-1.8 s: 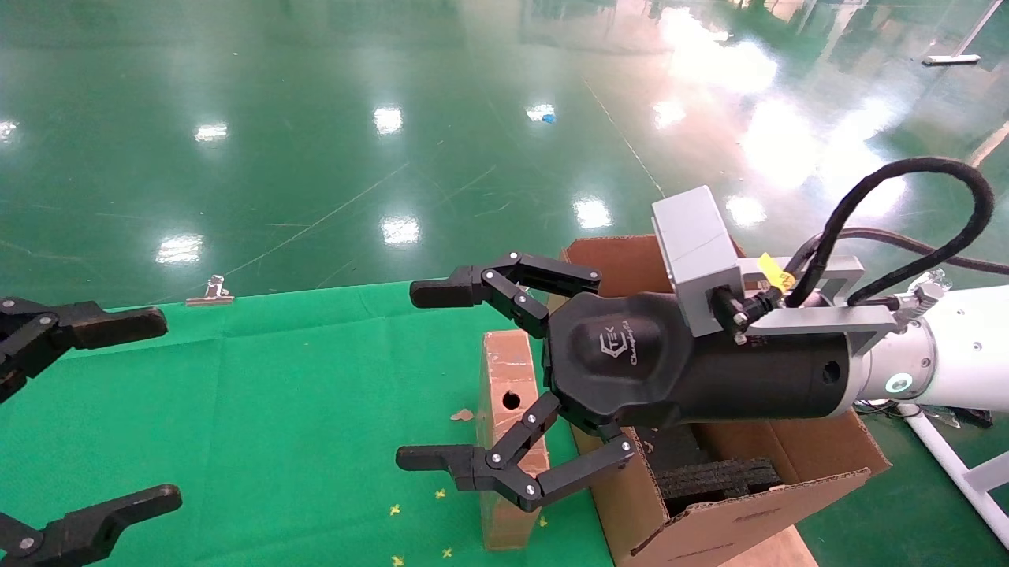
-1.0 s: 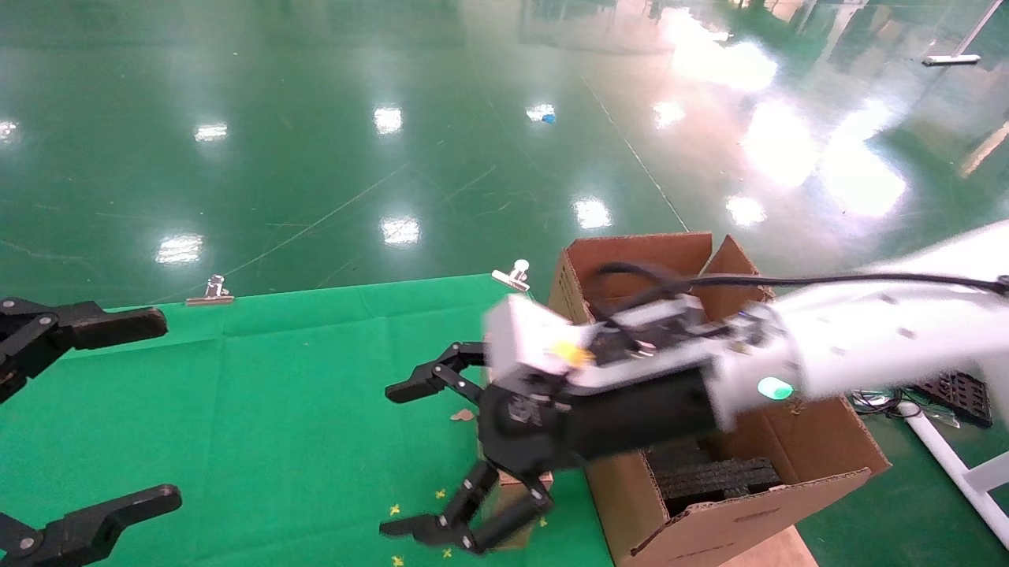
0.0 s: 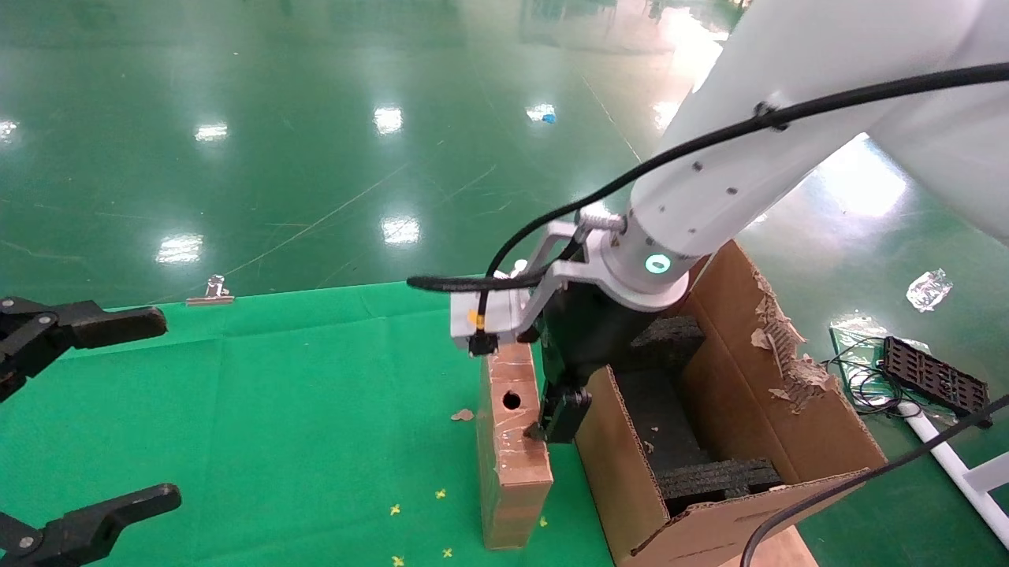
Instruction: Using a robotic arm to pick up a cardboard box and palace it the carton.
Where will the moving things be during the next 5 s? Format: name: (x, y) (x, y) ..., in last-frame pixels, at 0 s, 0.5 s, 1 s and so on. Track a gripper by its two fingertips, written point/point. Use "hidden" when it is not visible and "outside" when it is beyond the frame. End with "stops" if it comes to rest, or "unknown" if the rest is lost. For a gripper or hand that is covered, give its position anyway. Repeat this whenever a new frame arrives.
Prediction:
small taped cardboard box: (514, 439) (514, 439) (514, 439) (518, 439) (519, 398) (516, 294) (533, 222) (627, 277) (721, 332) (752, 371) (740, 396)
robot's left gripper: (87, 483)/(83, 327) (87, 483)/(83, 327) (87, 483)/(83, 327) (87, 483)/(83, 327) (93, 474)/(89, 331) (114, 442)/(109, 349) (125, 408)/(123, 375) (126, 395)/(125, 387) (126, 401)/(124, 381) (119, 431)/(115, 357) (99, 466)/(95, 335)
robot's right gripper: (535, 413)/(531, 340) (521, 402)/(556, 346) (488, 415)/(542, 383) (495, 425)/(547, 391) (512, 437)/(554, 407) (509, 393)/(530, 376) (613, 153)/(625, 148) (758, 204)/(770, 200) (773, 299)/(785, 297) (765, 354)/(776, 352) (744, 394)/(754, 392)

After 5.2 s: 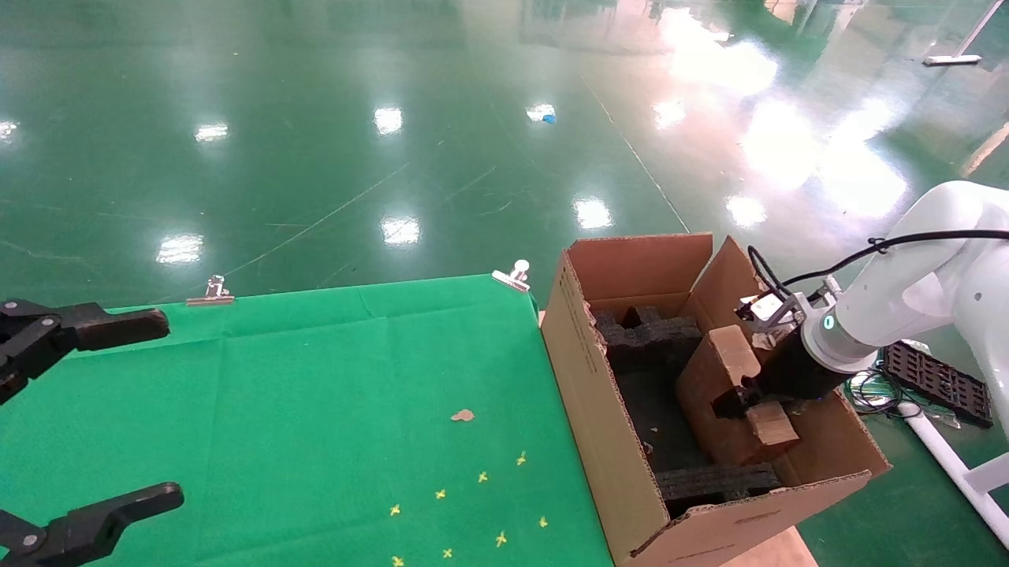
small taped cardboard box: (735, 405) (732, 402) (734, 402) (719, 412) (708, 421) stops
robot's right gripper: (740, 399)/(749, 397) (738, 394)/(750, 392) (730, 381)/(756, 375) (722, 269)/(767, 257) (700, 176)/(751, 159) (576, 223)/(615, 199) (484, 270)/(515, 230) (429, 327)/(450, 254) (411, 431)/(418, 299) (411, 447)/(417, 306) (411, 438)/(418, 302)

